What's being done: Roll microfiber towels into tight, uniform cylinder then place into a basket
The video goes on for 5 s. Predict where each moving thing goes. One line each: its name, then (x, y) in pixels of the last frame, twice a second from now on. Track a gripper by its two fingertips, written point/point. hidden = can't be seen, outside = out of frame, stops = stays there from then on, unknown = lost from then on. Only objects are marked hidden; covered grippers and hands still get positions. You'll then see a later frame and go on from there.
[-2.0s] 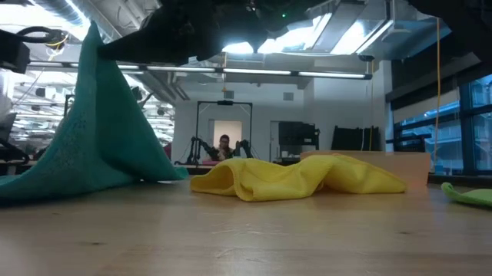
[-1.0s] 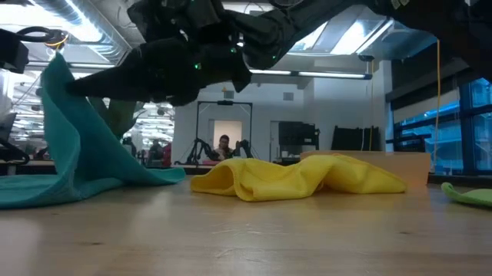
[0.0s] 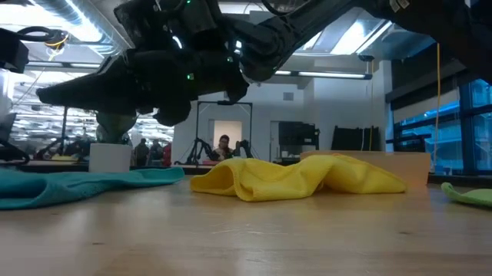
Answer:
teal microfiber towel: (68, 186) (68, 186) (71, 185) (74, 184) (77, 183) (77, 183) (77, 183) (77, 183) (79, 183) (80, 182) (85, 176)
robot's left gripper: outside outside (19, 182)/(17, 183) (64, 184)/(64, 185) (84, 177)/(83, 178) (75, 127)/(72, 127) (42, 119)/(37, 118) (40, 120)/(35, 119) stops
robot's right gripper: (41, 92)/(41, 91) (80, 92)/(84, 89) (146, 40)/(146, 44) (175, 68)/(174, 69) (196, 93)/(193, 94) (206, 141)/(208, 139) (205, 159)/(210, 158) (213, 173)/(218, 172) (220, 177)/(224, 176) (185, 149)/(185, 150) (150, 114)/(150, 114)

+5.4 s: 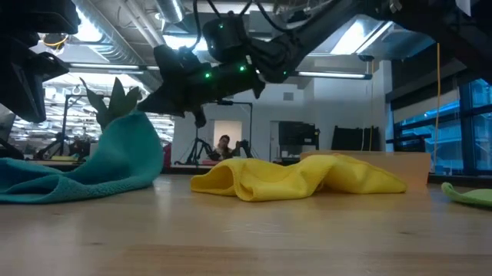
teal microfiber towel: (88, 170) (88, 172) (81, 176) (71, 182) stops
robot's left gripper: (37, 121)/(31, 120) (37, 121)/(31, 120) (37, 121)/(31, 120) (37, 121)/(32, 120) (13, 129)/(1, 128) (14, 170)/outside (18, 166)/(4, 170) (25, 167)/(12, 170) (35, 167)/(15, 172) (38, 157)/(16, 164) (38, 181)/(16, 189)
robot's right gripper: (139, 107)/(139, 107) (134, 115)/(135, 116) (131, 111)/(137, 115) (129, 83)/(135, 91) (166, 62)/(167, 70) (175, 54)/(174, 64) (170, 41)/(169, 54) stops

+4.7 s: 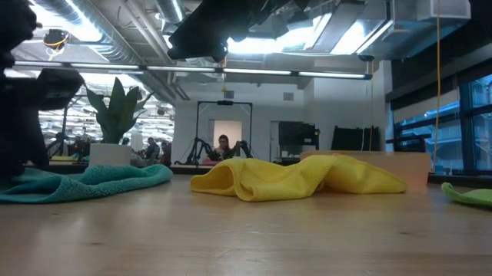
teal microfiber towel: (71, 183) (71, 183) (71, 183) (71, 183) (71, 183) (69, 183) (65, 182) (60, 181) (56, 179) stops
robot's left gripper: (40, 169)/(18, 176) (31, 159)/(8, 165) (24, 179)/outside (33, 176)/(9, 186) (43, 172)/(23, 181) (29, 176)/(28, 176) (18, 137)/(18, 137) outside outside outside outside
robot's right gripper: (170, 42)/(169, 55) (170, 42)/(169, 55) (170, 42)/(169, 55) (170, 42)/(169, 55) (170, 42)/(169, 55) (170, 42)/(169, 55) (170, 43)/(169, 55) (170, 43)/(169, 55) (133, 64)/(134, 72) (94, 111)/(101, 115) (77, 160)/(85, 161)

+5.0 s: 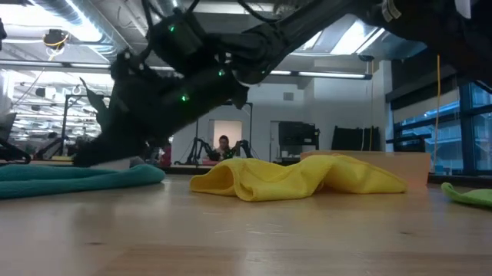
teal microfiber towel: (55, 179) (55, 179) (55, 179) (58, 180) (62, 181) (65, 182) (69, 182) (72, 181) stops
robot's left gripper: outside outside outside outside outside outside outside outside (28, 100)/(22, 97) (106, 116)/(106, 116) (146, 148)/(147, 147)
robot's right gripper: (77, 160)/(85, 161) (105, 179)/(113, 177) (123, 190)/(130, 187) (134, 201)/(139, 199) (154, 206)/(157, 206) (165, 198)/(167, 197) (169, 199)/(172, 196) (171, 188)/(173, 187) (170, 163)/(171, 163) (215, 109)/(213, 111) (252, 59)/(249, 65)

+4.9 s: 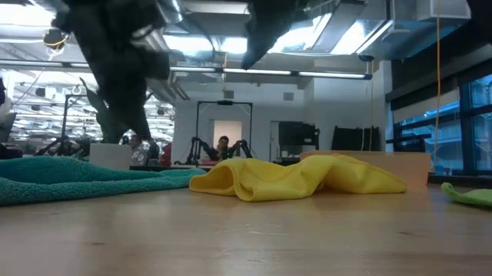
robot's left gripper: (146, 141)/(146, 140) (146, 162)/(144, 163) (152, 170)/(150, 171) (149, 179)/(147, 180) (158, 168)/(158, 168) (154, 166)/(153, 166) (165, 157)/(165, 158) (155, 163)/(156, 162) (154, 164)/(156, 163) (152, 175)/(153, 174) (154, 174)/(156, 173)
robot's right gripper: (247, 63)/(244, 69) (261, 63)/(258, 66) (264, 67)/(262, 69) (264, 67)/(261, 68) (263, 67)/(261, 68) (262, 66)/(260, 68) (258, 65)/(256, 66) (256, 64)/(254, 66) stops

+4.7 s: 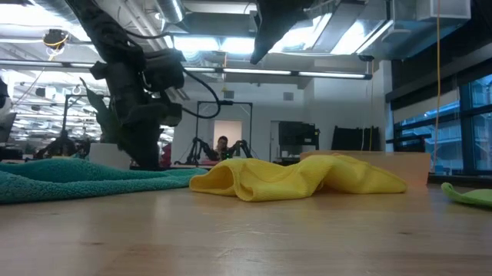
robot's left gripper: (152, 175)/(154, 174) (161, 171)/(162, 170) (160, 174)/(162, 173) (165, 170)/(165, 170) (165, 166)/(166, 166) (165, 167)/(166, 165) (166, 171)/(168, 170) (167, 171)/(167, 170) (163, 172)/(163, 172) (142, 154)/(142, 154) (117, 142)/(117, 142)
robot's right gripper: (253, 61)/(252, 64) (251, 60)/(250, 63) (251, 60)/(249, 63) (250, 60)/(249, 63) (249, 59)/(247, 62) (249, 59)/(247, 62) (248, 59)/(247, 62) (248, 59)/(247, 62) (248, 59)/(247, 62) (247, 58)/(246, 61) (244, 57)/(243, 60)

